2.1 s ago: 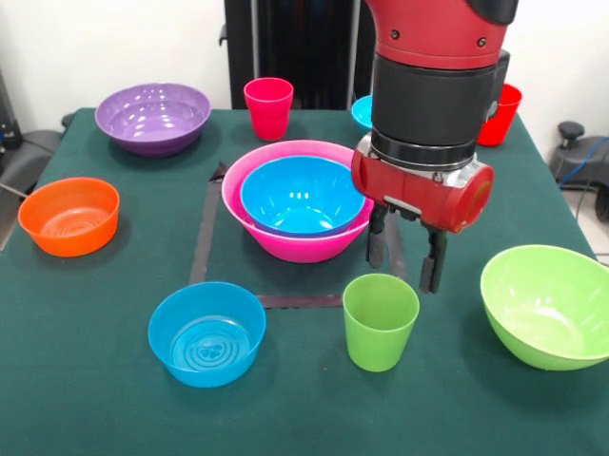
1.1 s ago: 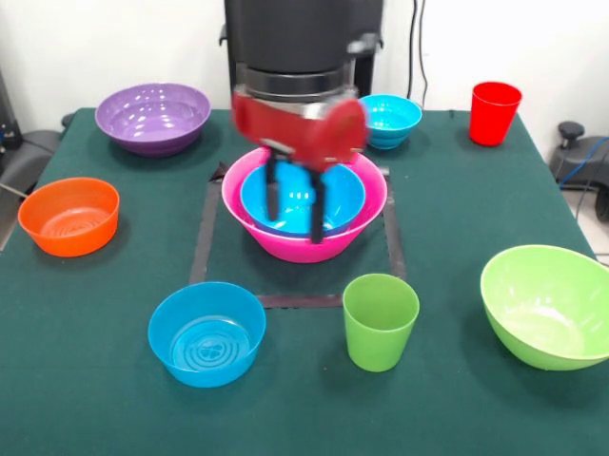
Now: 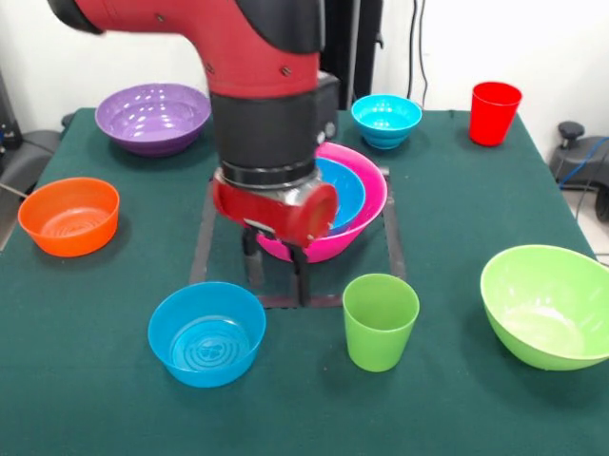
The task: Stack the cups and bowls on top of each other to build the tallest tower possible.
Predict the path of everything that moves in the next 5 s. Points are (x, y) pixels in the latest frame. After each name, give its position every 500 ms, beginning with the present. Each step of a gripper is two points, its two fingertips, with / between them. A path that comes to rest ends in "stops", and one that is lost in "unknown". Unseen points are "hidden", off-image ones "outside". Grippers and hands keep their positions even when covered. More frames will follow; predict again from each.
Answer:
gripper: (297, 303)/(264, 288) (342, 335)/(308, 322) (329, 378)/(294, 363) (288, 400)/(253, 381) (262, 394)/(227, 373) (248, 352)/(213, 333) (249, 328)/(216, 311) (254, 341)/(221, 324) (255, 340)/(222, 324) (257, 353)/(225, 337) (279, 363)/(247, 349)

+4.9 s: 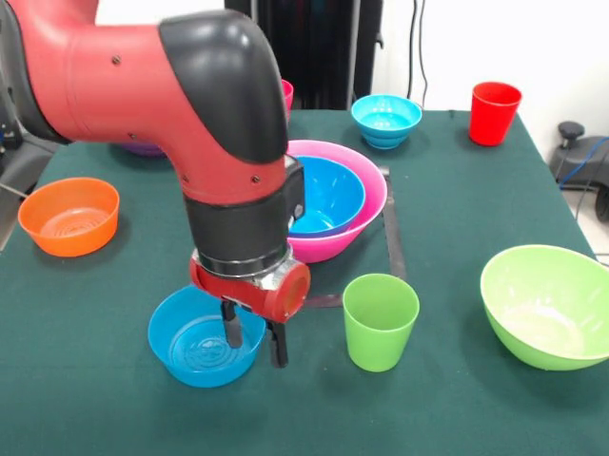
translucent blue bowl: (207, 333) (212, 332) (205, 338) (200, 343) (184, 343) (159, 352) (162, 344) (152, 274) (158, 197) (219, 140) (288, 105)
gripper: (273, 361)/(241, 346) (289, 365)/(257, 351) (259, 371)/(242, 365) (262, 376)/(227, 365) (232, 362)/(213, 356) (211, 357)/(211, 357) (209, 347)/(209, 347) (201, 271)/(201, 271) (208, 182)/(208, 182) (276, 125)/(276, 125) (351, 88)/(351, 88)

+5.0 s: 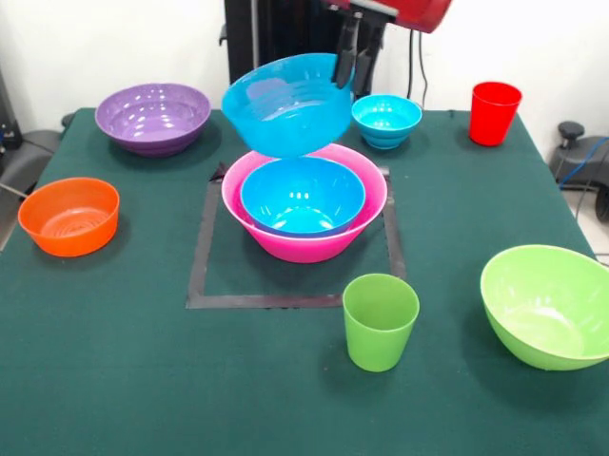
translucent blue bowl: (288, 105) (303, 145) (290, 179) (290, 151) (302, 153) (297, 187) (291, 194) (289, 194) (292, 195) (300, 195) (301, 195)
gripper: (351, 88)/(351, 88) (361, 127)/(361, 127) (337, 171)/(337, 171) (338, 139)/(338, 139) (351, 140)/(351, 140) (342, 182)/(342, 182) (331, 191)/(331, 191) (324, 190)/(324, 190) (327, 191)/(327, 191) (348, 192)/(348, 192) (349, 192)/(349, 192)

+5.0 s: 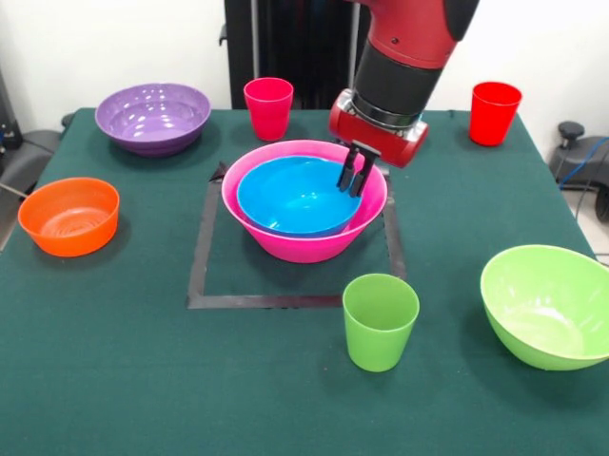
gripper: (349, 192)/(349, 192) (329, 193)/(329, 193) (322, 194)/(322, 194) (339, 201)/(310, 185) (351, 156)/(321, 139) (388, 77)/(356, 59) (377, 126)/(342, 108) (349, 232)/(313, 213) (346, 306)/(312, 285) (355, 319)/(322, 298) (377, 319)/(343, 299)

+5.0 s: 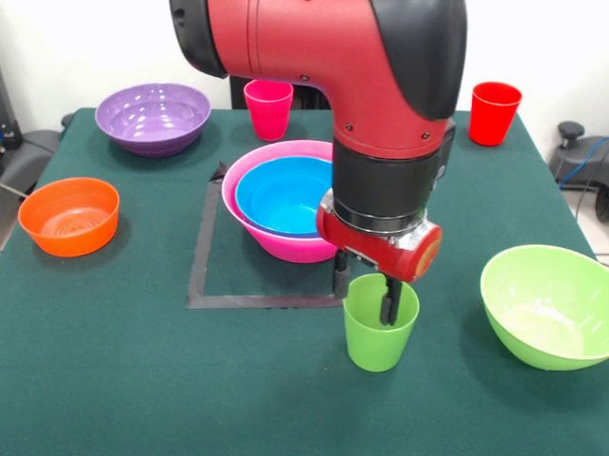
green cup: (380, 321) (380, 321) (380, 321) (380, 321) (380, 321) (380, 321) (380, 321) (379, 321) (383, 318) (385, 301) (388, 237)
gripper: (377, 319)/(343, 299) (387, 320)/(353, 301) (380, 318)/(347, 300) (387, 302)/(354, 284) (383, 298)/(351, 281) (368, 311)/(337, 293) (362, 318)/(331, 301) (361, 320)/(337, 306) (351, 314)/(351, 314) (355, 295)/(355, 295) (354, 226)/(354, 226)

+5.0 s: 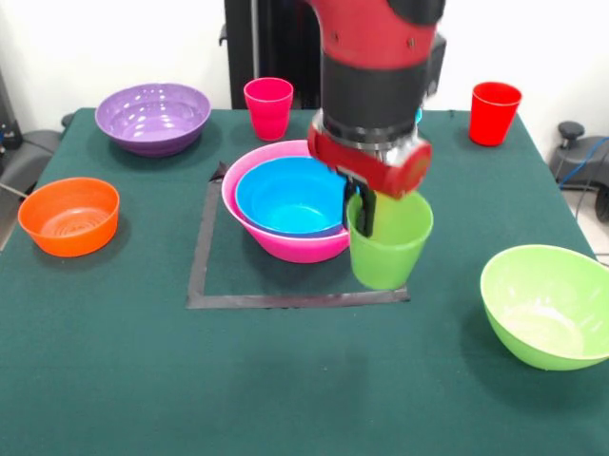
green cup: (388, 237) (331, 146) (269, 98) (288, 123) (308, 141) (315, 147) (330, 159) (326, 167) (304, 165) (284, 171) (305, 180)
gripper: (355, 230)/(355, 230) (308, 152)/(308, 152) (249, 96)/(249, 96) (268, 123)/(268, 123) (288, 145)/(288, 145) (293, 148)/(293, 148) (305, 162)/(305, 162) (312, 168)/(312, 168) (284, 166)/(284, 166) (260, 174)/(260, 174) (277, 189)/(277, 189)

